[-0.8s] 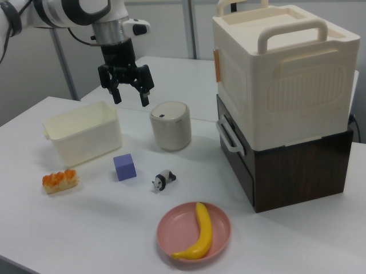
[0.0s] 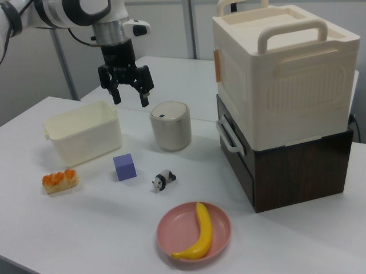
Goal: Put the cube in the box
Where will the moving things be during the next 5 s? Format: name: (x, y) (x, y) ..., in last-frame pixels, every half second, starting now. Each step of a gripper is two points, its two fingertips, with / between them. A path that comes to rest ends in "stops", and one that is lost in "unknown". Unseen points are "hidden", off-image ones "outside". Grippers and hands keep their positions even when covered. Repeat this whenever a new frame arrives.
purple cube: (125, 167) (125, 167) (125, 167) (125, 167) (125, 167) (125, 167) (125, 167) (127, 159) (121, 151) (107, 143) (93, 136)
gripper: (145, 106)/(120, 104) (144, 106)/(119, 104) (141, 111)/(113, 109) (142, 120)/(112, 123) (132, 140)/(104, 145) (134, 154)/(108, 160) (137, 161)/(111, 168) (135, 163)/(117, 168) (132, 135)/(115, 139) (96, 105)/(79, 106) (90, 113)/(72, 114)

